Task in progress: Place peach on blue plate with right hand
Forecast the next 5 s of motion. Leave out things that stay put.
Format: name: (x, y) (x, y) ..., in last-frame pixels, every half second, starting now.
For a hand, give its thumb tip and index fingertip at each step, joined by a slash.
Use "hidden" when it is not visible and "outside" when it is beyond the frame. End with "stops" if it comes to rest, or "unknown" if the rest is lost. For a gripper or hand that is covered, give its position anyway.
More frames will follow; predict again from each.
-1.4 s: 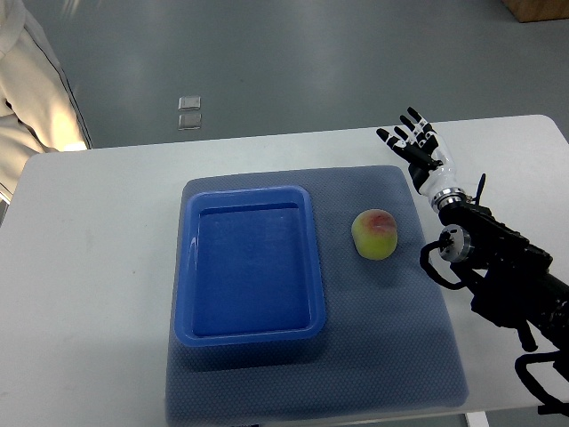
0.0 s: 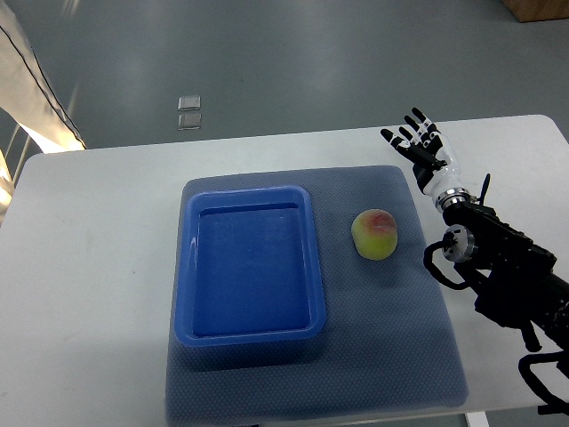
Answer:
yellow-red peach: (374, 235) (374, 235) (374, 235) (374, 235) (374, 235) (374, 235) (374, 235) (374, 235) (373, 228) (357, 209) (296, 218)
right robot hand: (383, 132)/(414, 110) (385, 127)/(412, 92) (387, 122)/(410, 73) (394, 153)/(393, 108) (401, 194)/(372, 156) (408, 234)/(351, 204) (402, 254)/(342, 224) (397, 257)/(343, 230) (394, 248)/(346, 223) (375, 230)/(329, 201) (315, 237)/(267, 209)

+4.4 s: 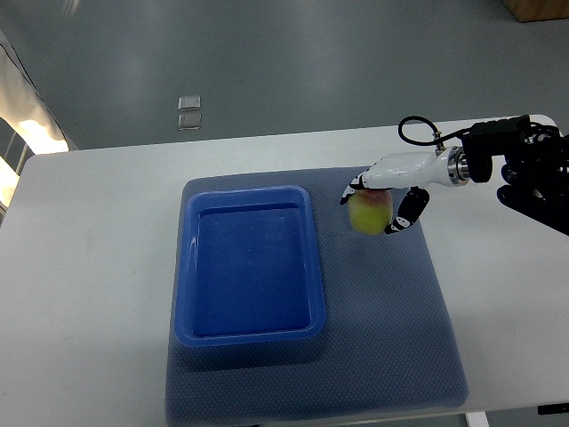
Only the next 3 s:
yellow-red peach: (370, 210) (307, 207) (252, 258) (246, 268) (243, 272) stops
right robot hand: (388, 231)/(342, 202) (326, 227)/(278, 198) (273, 278)/(224, 250) (274, 277)/(217, 243) (272, 225)/(231, 169) (319, 146)/(321, 88) (367, 114)/(395, 78)

